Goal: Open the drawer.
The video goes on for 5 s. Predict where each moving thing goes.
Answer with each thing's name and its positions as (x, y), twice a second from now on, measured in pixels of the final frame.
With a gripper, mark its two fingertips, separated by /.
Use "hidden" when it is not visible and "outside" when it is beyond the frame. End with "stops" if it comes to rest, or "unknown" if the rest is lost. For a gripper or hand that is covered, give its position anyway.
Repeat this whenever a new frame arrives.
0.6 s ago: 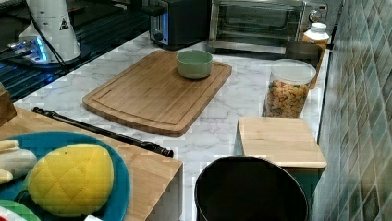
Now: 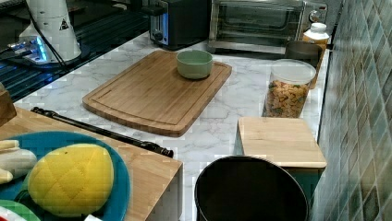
wooden drawer with black handle: (56, 182) (56, 182) (56, 182) (56, 182) (56, 182) (56, 182) (56, 182) (56, 182) (56, 182) (56, 182) (63, 176)
black robot gripper: outside outside (173, 48)/(201, 38) (154, 60)/(185, 50) (123, 82)/(157, 70) (106, 100)/(141, 85) (98, 116)/(133, 99) (92, 130)/(127, 111) (92, 133)/(128, 122) (92, 137)/(128, 132) (98, 134)/(135, 130)

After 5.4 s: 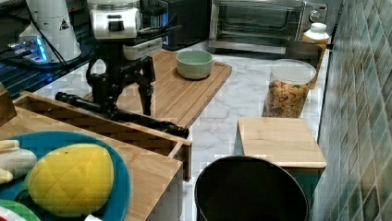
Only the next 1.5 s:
wooden drawer with black handle: (76, 164) (103, 138) (120, 121) (122, 118)
black robot gripper: (110, 123)/(148, 115) (133, 102)/(164, 96) (148, 88)/(175, 83) (151, 86)/(176, 81)

